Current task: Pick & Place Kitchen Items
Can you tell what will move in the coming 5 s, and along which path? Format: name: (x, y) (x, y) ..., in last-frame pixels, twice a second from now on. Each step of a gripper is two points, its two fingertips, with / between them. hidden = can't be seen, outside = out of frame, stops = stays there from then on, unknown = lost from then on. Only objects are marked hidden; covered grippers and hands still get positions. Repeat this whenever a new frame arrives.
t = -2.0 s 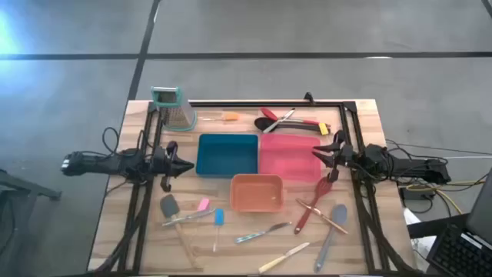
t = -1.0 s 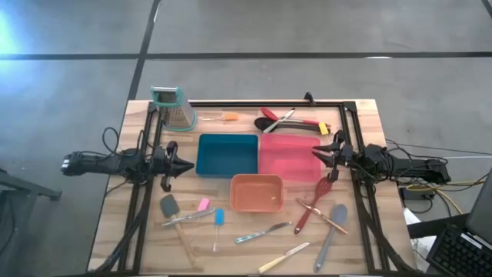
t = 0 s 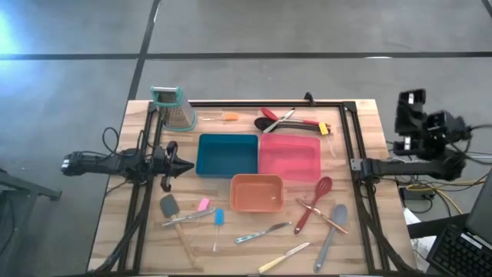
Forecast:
yellow silicone brush: (327, 138) (327, 138) (327, 138) (327, 138) (327, 138) (327, 138) (327, 138) (327, 136) (328, 124) (330, 103) (307, 111)
robot's right gripper: (389, 106)/(390, 102) (332, 128)/(333, 127) (338, 135)/(339, 135) (328, 145)/(332, 144) (324, 137)/(331, 137) (324, 138)/(330, 137) (323, 139)/(329, 138) (326, 138)/(327, 138) (324, 130)/(324, 130) (321, 106)/(321, 106) (297, 111)/(297, 111)

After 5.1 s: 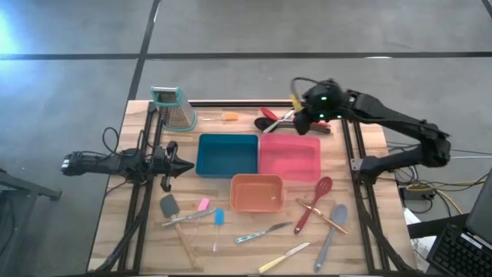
yellow silicone brush: (302, 113) (296, 130) (290, 146) (286, 157) (287, 159) stops
robot's right gripper: (294, 116)/(294, 116) (289, 138)/(289, 138) (287, 151)/(287, 151) (288, 157)/(288, 157) (289, 159)/(289, 159) (285, 161)/(287, 158) (276, 147)/(278, 141) (280, 133)/(279, 127) (280, 130)/(279, 125) (273, 131)/(272, 127) (271, 127)/(270, 124)

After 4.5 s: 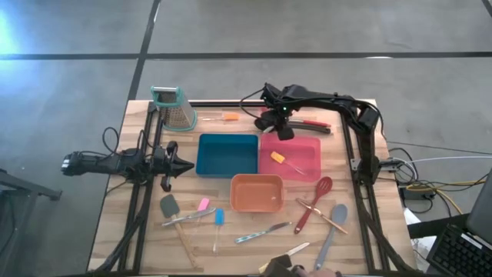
green-handled knife: (279, 121) (279, 121) (279, 121) (279, 120) (279, 117) (278, 114) (269, 122) (256, 151) (252, 183) (256, 193) (260, 195)
robot's right gripper: (273, 131)/(272, 127) (271, 127)/(270, 124) (273, 127)/(272, 124) (273, 131)/(271, 128) (273, 129)/(273, 128) (271, 122)/(271, 121) (252, 122)/(251, 122) (241, 161)/(240, 160) (233, 197)/(233, 197) (238, 198)/(238, 197) (246, 200)/(246, 199)

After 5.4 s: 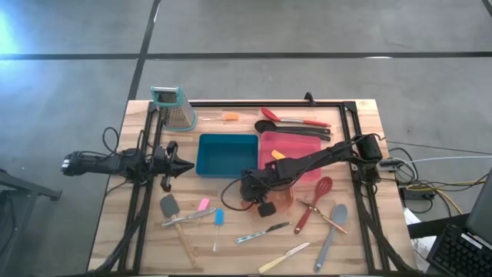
red spoon with metal shaft: (293, 119) (293, 119) (293, 119) (293, 119) (293, 119) (293, 119) (293, 119) (293, 119) (293, 119) (292, 114) (291, 103)
robot's left gripper: (195, 167)/(195, 168) (195, 167)/(195, 168) (195, 167)/(195, 168) (195, 167)/(195, 168) (193, 161)/(193, 162) (193, 156)/(192, 157) (192, 151)/(192, 152) stops
robot's right gripper: (248, 201)/(247, 199) (242, 200)/(240, 194) (246, 187)/(245, 182) (280, 143)/(281, 141) (309, 117)/(311, 114) (291, 106)/(293, 99) (283, 116)/(285, 109) (271, 119)/(273, 112) (264, 118)/(266, 112) (265, 116)/(267, 112) (267, 106)/(267, 105)

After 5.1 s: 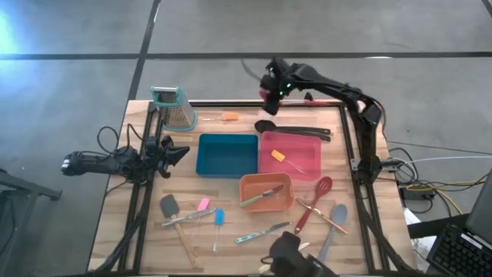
red spoon with metal shaft: (291, 100) (273, 75) (276, 105) (274, 112) (271, 119) (255, 128) (249, 129) (250, 128) (252, 123) stops
robot's left gripper: (192, 150)/(192, 151) (186, 144)/(186, 145) (199, 136)/(199, 146) (227, 140)/(227, 154) (233, 133)/(234, 147) (236, 137)/(237, 150) (256, 155)/(254, 166) (243, 147)/(243, 157) (247, 138)/(247, 148) (255, 132)/(256, 143) (257, 136)/(257, 140)
robot's right gripper: (264, 101)/(265, 100) (267, 73)/(267, 73) (277, 109)/(277, 108) (274, 122)/(273, 121) (272, 123)/(272, 122) (253, 133)/(253, 132) (249, 131)/(248, 130) (251, 126)/(250, 126) stops

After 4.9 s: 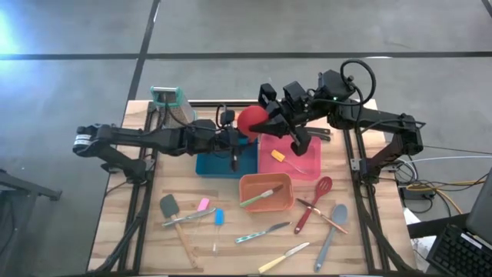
red spoon with metal shaft: (252, 123) (250, 122) (233, 123) (230, 129) (227, 146) (208, 155) (215, 154) (222, 153) stops
robot's left gripper: (258, 136)/(258, 140) (252, 136)/(253, 139) (225, 138)/(225, 142) (197, 143)/(198, 146) (189, 156)/(190, 159) (175, 167)/(175, 170) (184, 164)/(184, 166) (192, 161)/(193, 163) (189, 159)/(191, 167) (186, 161)/(189, 170) (191, 154)/(193, 163)
robot's right gripper: (251, 126)/(251, 125) (254, 127)/(251, 123) (272, 134)/(268, 125) (294, 122)/(298, 114) (296, 122)/(301, 114) (292, 130)/(297, 122) (290, 130)/(295, 122) stops

